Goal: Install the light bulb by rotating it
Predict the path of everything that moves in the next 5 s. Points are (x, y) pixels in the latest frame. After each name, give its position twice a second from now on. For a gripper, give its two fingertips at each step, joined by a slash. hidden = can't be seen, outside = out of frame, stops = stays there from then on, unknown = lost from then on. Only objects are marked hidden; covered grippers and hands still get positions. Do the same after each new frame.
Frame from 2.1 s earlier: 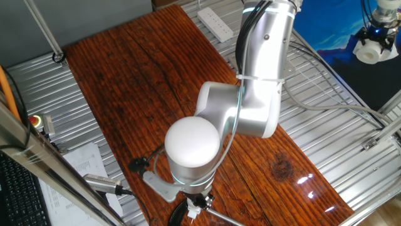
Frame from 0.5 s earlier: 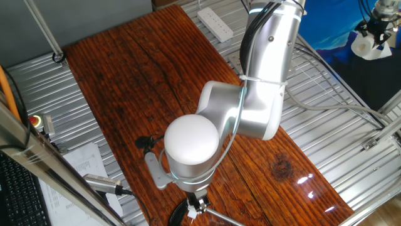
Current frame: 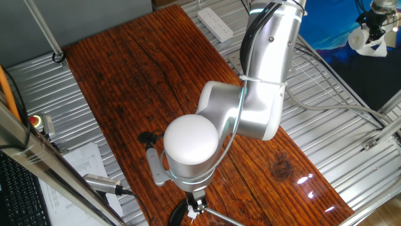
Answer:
white toilet paper roll: (360, 39) (360, 33) (361, 26) (362, 20) (365, 19) (370, 24) (375, 31) (382, 35) (381, 38) stops
gripper: (197, 204)/(192, 192) (197, 204)/(193, 191) (198, 204)/(192, 192) (199, 205)/(191, 190) (200, 207)/(191, 190) (202, 205)/(190, 191) (205, 201)/(187, 195) (205, 198)/(186, 200) (203, 195)/(186, 203) (201, 194)/(186, 205) (200, 195)/(188, 203)

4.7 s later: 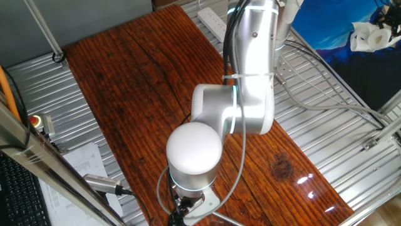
white toilet paper roll: (379, 38) (379, 36) (380, 35) (381, 35) (382, 35) (383, 35) (384, 37) (388, 38) (391, 38) (391, 36) (390, 34)
gripper: (201, 194)/(186, 205) (200, 195)/(188, 203) (200, 196)/(188, 202) (200, 196)/(188, 202) (200, 197)/(187, 202) (200, 197)/(188, 202) (206, 194)/(181, 204) (206, 188)/(176, 197) (203, 186)/(177, 190) (193, 183)/(181, 183) (184, 175)/(184, 175)

